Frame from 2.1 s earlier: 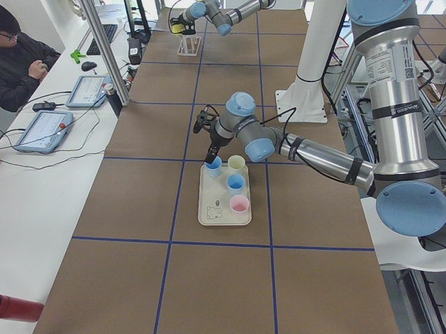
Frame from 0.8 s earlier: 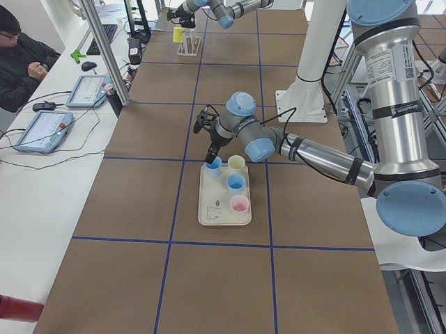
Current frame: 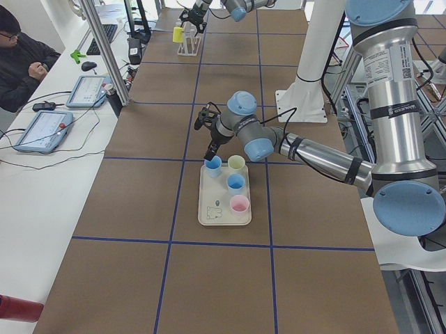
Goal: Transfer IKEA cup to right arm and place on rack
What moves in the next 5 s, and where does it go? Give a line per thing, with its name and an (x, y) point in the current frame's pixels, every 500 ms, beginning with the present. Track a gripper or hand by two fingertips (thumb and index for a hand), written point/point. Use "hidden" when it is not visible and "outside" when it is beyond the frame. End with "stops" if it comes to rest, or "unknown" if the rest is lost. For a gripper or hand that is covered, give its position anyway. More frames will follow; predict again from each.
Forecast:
light blue cup: (213, 167) (213, 167) (214, 166) (215, 164) (216, 161) (214, 156) (216, 137) (220, 111) (225, 86) (229, 73) (232, 68)
robot's left gripper: (206, 158)/(214, 141) (210, 161)/(217, 144) (208, 172)/(214, 156) (212, 172)/(215, 162) (215, 168)/(215, 166) (214, 164)/(214, 163) (212, 143)/(212, 142) (214, 108)/(215, 107) (222, 85)/(222, 84) (232, 80)/(232, 79) (238, 73)/(238, 73)
robot's right gripper: (196, 36)/(183, 28) (209, 48)/(197, 39) (215, 53)/(203, 45) (217, 55)/(204, 47) (217, 55)/(205, 48) (218, 57)/(206, 49) (223, 63)/(210, 56) (232, 75)/(218, 69) (242, 81)/(227, 77) stops

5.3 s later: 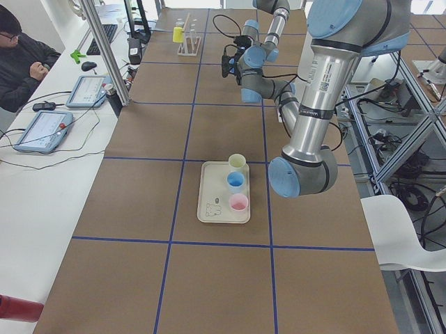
light blue cup: (235, 65) (234, 65) (234, 65) (232, 66) (229, 67) (225, 69) (213, 65) (204, 46) (199, 28) (193, 11) (185, 5)
robot's left gripper: (237, 75)/(237, 74) (235, 77)/(235, 77) (235, 78)/(235, 77) (235, 78)/(235, 77) (234, 87)/(235, 70) (227, 106)/(229, 88) (212, 134)/(219, 119) (198, 155)/(210, 142) stops
robot's right gripper: (244, 79)/(228, 76) (244, 78)/(229, 75) (244, 79)/(230, 75) (243, 78)/(232, 76) (242, 78)/(230, 75) (232, 78)/(222, 74) (218, 72)/(209, 66) (209, 52)/(200, 45) (203, 27)/(195, 21) (197, 8)/(189, 4) outside

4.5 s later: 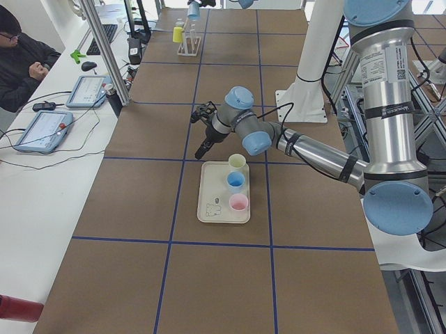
light blue cup: (194, 11) (185, 5) (180, 1) hidden hidden hidden (177, 10) (178, 14) (179, 16) stops
robot's right gripper: (197, 8)/(189, 5) outside outside outside (178, 1)/(171, 1) (179, 4)/(172, 5) (181, 6)/(174, 7) (182, 7)/(175, 9) stops

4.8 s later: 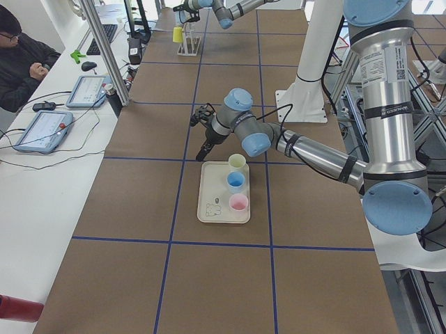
robot's left gripper: (198, 160)/(209, 145) (198, 160)/(209, 145) (198, 159)/(209, 145) (198, 159)/(209, 145) (199, 159)/(208, 143) (200, 161)/(207, 144) (209, 164)/(214, 147) (221, 178)/(227, 161) (228, 187)/(235, 170) (231, 190)/(237, 174) (228, 192)/(234, 178)
robot's right gripper: (183, 9)/(176, 11) (183, 10)/(176, 12) (184, 9)/(175, 12) (184, 12)/(174, 13) (195, 21)/(184, 16) (206, 27)/(194, 19) (216, 33)/(204, 27) (219, 39)/(207, 34) (223, 47)/(211, 41) (226, 49)/(213, 44) (226, 49)/(214, 44)

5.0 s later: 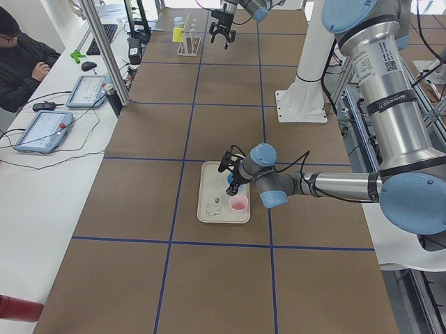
light blue cup: (236, 182) (233, 179) (228, 174) (221, 150) (222, 117) (226, 79) (230, 73) (233, 68) (235, 69) stops
hand on the left: (45, 65)/(49, 68) (38, 60)/(43, 64) (17, 47)/(17, 47) (3, 28)/(1, 24) (6, 25)/(6, 23) (11, 29)/(13, 32) (10, 27)/(12, 30) (8, 24)/(10, 28) (14, 33)/(12, 33) (19, 41)/(14, 38) (17, 40)/(11, 35)
hand on the right: (45, 72)/(40, 81) (43, 73)/(40, 81) (41, 73)/(40, 81) (39, 73)/(39, 81) (39, 73)/(38, 80) (38, 73)/(38, 80) (38, 73)/(38, 80) (38, 73)/(38, 80) (32, 60)/(28, 65) (25, 46)/(19, 50) (20, 40)/(14, 40)
robot's left gripper: (228, 191)/(234, 178) (229, 185)/(230, 183) (226, 180)/(226, 180) (217, 160)/(217, 159) (219, 116)/(219, 115) (226, 89)/(226, 88) (231, 80)/(231, 80) (231, 78)/(231, 78) (236, 79)/(236, 78) (238, 81)/(238, 80) (237, 82)/(237, 82)
robot's right gripper: (226, 49)/(214, 44) (226, 49)/(214, 44) (227, 51)/(214, 46) (231, 57)/(217, 52) (235, 66)/(220, 62) (238, 73)/(223, 70) (241, 75)/(226, 72) (245, 77)/(229, 74) stops

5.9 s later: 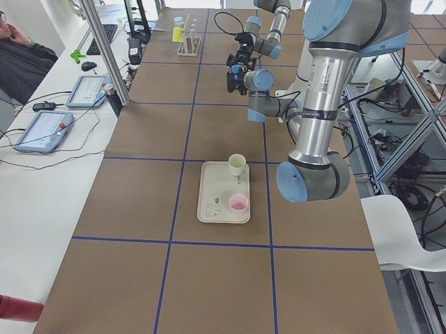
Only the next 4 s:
light blue cup: (237, 71) (237, 71) (234, 69) (227, 63) (219, 55) (211, 47) (207, 33) (204, 17) (202, 3)
robot's left gripper: (237, 81)/(237, 81) (237, 81)/(237, 81) (237, 81)/(237, 78) (234, 90)/(234, 72) (229, 106)/(230, 88) (220, 135)/(225, 117) (210, 157)/(220, 141) (207, 164)/(218, 148) (207, 163)/(218, 147)
robot's right gripper: (245, 76)/(231, 74) (244, 77)/(231, 74) (242, 75)/(230, 73) (237, 75)/(225, 72) (228, 69)/(218, 65) (218, 56)/(208, 50) (212, 31)/(203, 23) (208, 9)/(199, 3) (208, 0)/outside

